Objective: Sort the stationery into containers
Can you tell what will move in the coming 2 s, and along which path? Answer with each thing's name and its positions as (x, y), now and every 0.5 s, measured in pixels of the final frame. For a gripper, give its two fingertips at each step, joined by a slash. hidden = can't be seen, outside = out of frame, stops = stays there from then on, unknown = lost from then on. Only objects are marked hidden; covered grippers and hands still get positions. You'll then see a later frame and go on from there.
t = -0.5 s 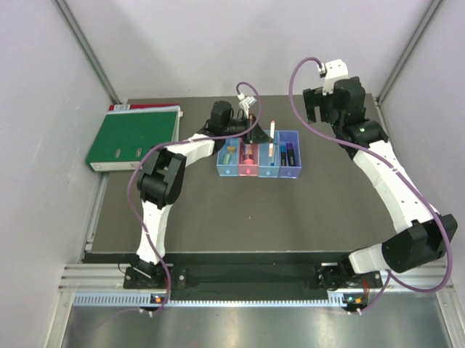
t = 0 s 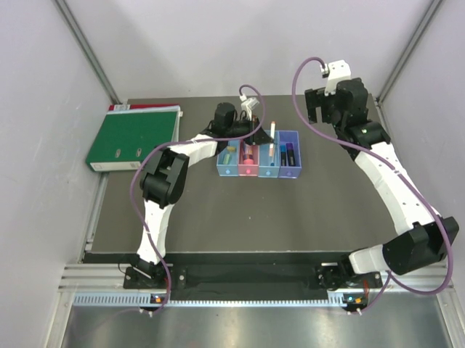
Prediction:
white pen with orange cap: (272, 139) (269, 153) stops
robot's left gripper: (273, 140)/(274, 141) (269, 141)/(275, 143) (252, 122)/(265, 128) (162, 119)/(189, 126) (143, 135)/(173, 141)
robot's right gripper: (314, 107)/(345, 100) (315, 107)/(346, 100) (311, 109)/(342, 100) (315, 133)/(344, 121) (322, 142)/(353, 128)

